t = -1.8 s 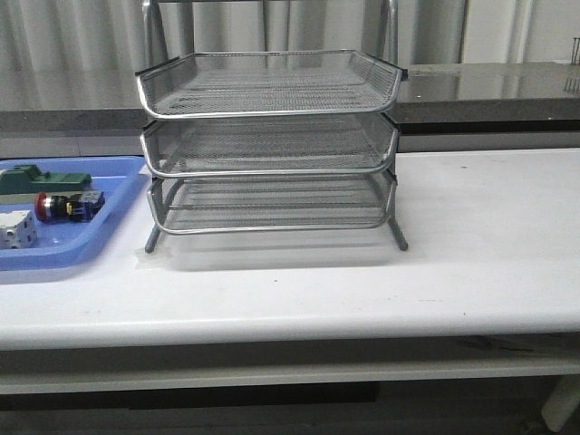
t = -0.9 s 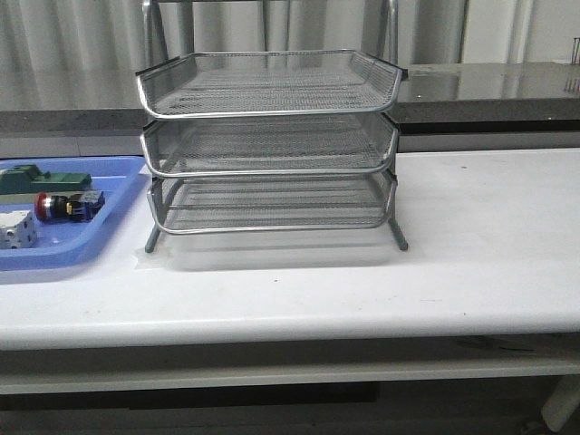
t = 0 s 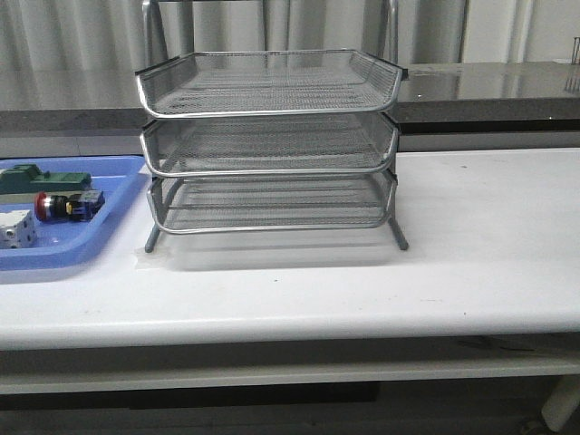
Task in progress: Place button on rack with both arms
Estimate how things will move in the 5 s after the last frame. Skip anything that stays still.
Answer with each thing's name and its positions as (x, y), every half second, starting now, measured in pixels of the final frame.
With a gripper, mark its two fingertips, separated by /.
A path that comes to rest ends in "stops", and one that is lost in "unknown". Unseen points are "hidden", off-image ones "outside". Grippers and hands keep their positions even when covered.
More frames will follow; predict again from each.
silver mesh tray: (270, 145) (270, 145) (270, 145) (270, 145) (270, 145) (270, 145) (270, 145) (270, 145) (269, 143) (268, 159) (267, 174)
robot's right gripper: outside outside (561, 115)/outside (485, 129)/(525, 163) (414, 137)/(443, 170) (375, 151)/(397, 183) (350, 164)/(370, 195) (344, 161)/(362, 189) (345, 162)/(354, 177) (349, 189)/(357, 205) (369, 225)/(379, 243)

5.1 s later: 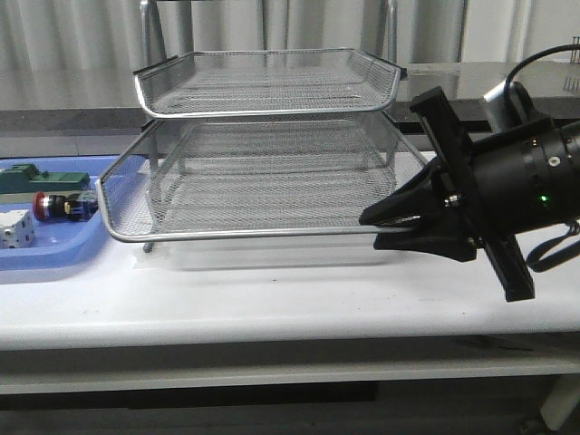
robot's right gripper: (374, 230)/(385, 248) (382, 231)/(397, 254) (379, 234)/(409, 272) (391, 171)/(426, 215) (429, 167)/(475, 205) (555, 141)/outside outside stops

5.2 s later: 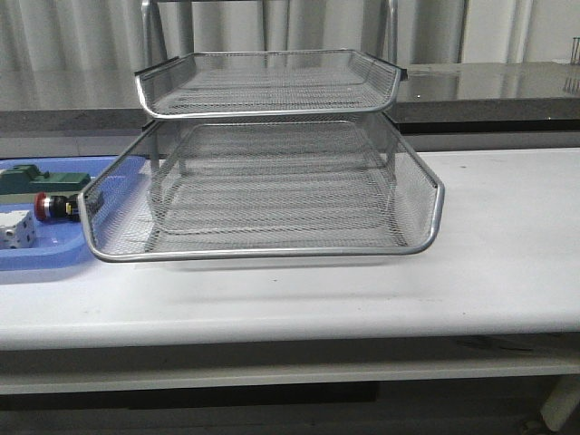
red push button switch: (69, 206) (69, 206) (69, 206) (69, 206) (69, 206) (69, 206) (69, 206) (69, 206) (68, 206) (67, 206) (60, 173)
robot's left gripper: outside outside outside outside outside outside (7, 144)/(31, 168) (74, 176)/(92, 200) (74, 197)/(89, 223) (66, 218)/(81, 243) (72, 224)/(81, 238)

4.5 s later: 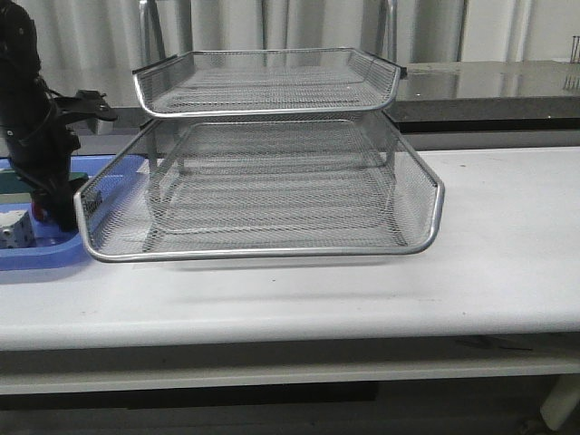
red push button switch: (67, 206) (60, 173) (52, 141) (85, 108) (145, 76) (205, 44) (238, 89) (248, 168) (241, 177) (239, 186) (239, 192)
robot's left gripper: (66, 218)/(81, 243) (72, 224)/(81, 238) (59, 194)/(68, 205) (23, 84)/(34, 94) outside (180, 9)/(189, 17) (250, 136)/(257, 147) (251, 181)/(258, 193) (250, 179)/(259, 194) (249, 168)/(260, 187) (222, 52)/(239, 66)

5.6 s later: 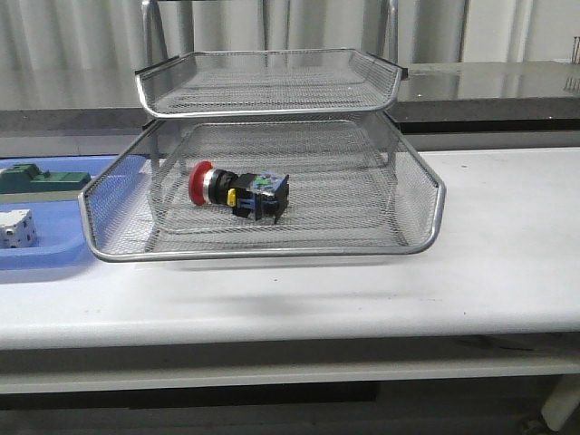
robot's right gripper: outside outside outside outside outside outside outside outside outside outside (458, 206)/(458, 206)

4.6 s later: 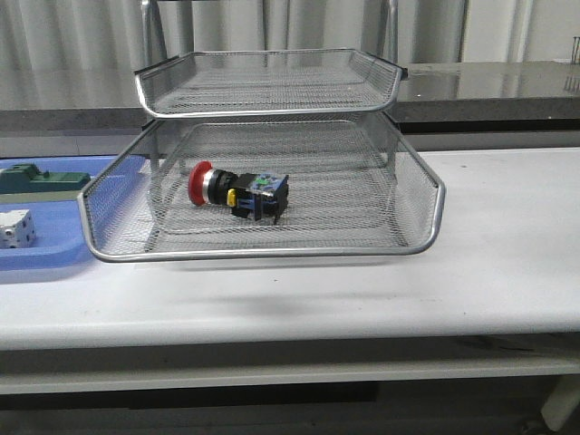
red push button switch: (239, 192) (239, 192) (239, 192) (241, 185) (245, 169) (247, 160) (248, 150) (249, 144) stops
silver mesh tray: (264, 188) (264, 188) (264, 188) (265, 181) (268, 169) (268, 161) (269, 153) (269, 149) stops
robot's right gripper: outside (424, 225)/(424, 225) (315, 312)/(315, 312) (291, 301)/(291, 301) (261, 252)/(261, 252) (296, 201)/(296, 201) (287, 220)/(287, 220) (348, 202)/(348, 202) (432, 116)/(432, 116) outside outside

